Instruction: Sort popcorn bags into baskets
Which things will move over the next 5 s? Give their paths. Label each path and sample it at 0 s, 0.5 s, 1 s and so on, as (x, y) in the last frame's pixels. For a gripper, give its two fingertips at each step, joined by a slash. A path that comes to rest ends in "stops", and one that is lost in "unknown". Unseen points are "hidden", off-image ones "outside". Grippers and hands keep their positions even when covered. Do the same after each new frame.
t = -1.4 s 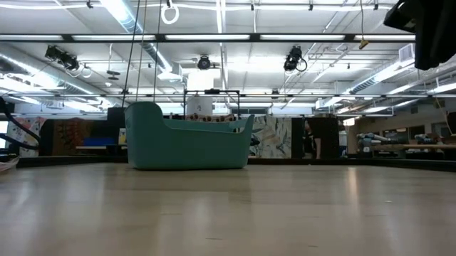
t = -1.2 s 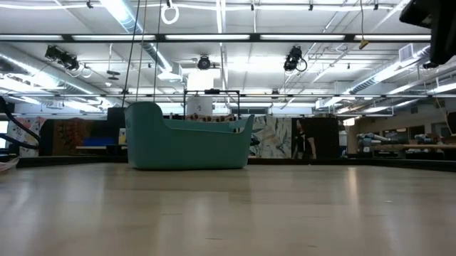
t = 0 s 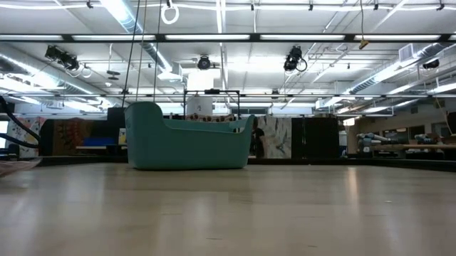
red popcorn bag in clear wrapper: (10, 168) (14, 170) (18, 171) (19, 171) (20, 171) (55, 132) (145, 53) (188, 107) (212, 128) (199, 121) (171, 115)
teal plastic basket: (189, 141) (189, 141) (189, 141) (189, 141) (189, 141) (189, 141) (189, 141) (194, 141) (208, 141) (202, 141) (187, 140)
robot's left gripper: outside outside outside outside outside outside (125, 43)/(123, 45) (181, 99)/(179, 101) (203, 121)/(201, 123) (177, 124)/(175, 126) (147, 105)/(141, 106)
robot's right gripper: outside outside outside outside outside outside (432, 67)/(426, 74) (321, 99)/(320, 100) (290, 98)/(291, 100) (285, 98)/(286, 101) (265, 77)/(268, 83)

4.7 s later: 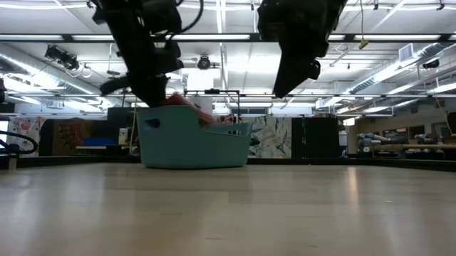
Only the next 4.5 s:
red popcorn bag in clear wrapper: (187, 114) (170, 119) (187, 132) stops
teal plastic basket: (194, 141) (185, 140) stops
robot's left gripper: (166, 114)/(163, 115) (147, 103)/(140, 107) (137, 47)/(135, 41) (122, 10)/(122, 7) (108, 5)/(106, 2) (113, 16)/(111, 13) (113, 54)/(111, 52) (113, 58)/(111, 56) stops
robot's right gripper: (278, 94)/(280, 98) (247, 44)/(250, 52) (218, 7)/(219, 13) (237, 13)/(237, 14) outside/(297, 0) (352, 27)/(350, 29) (353, 72)/(351, 74) (353, 76)/(351, 78) stops

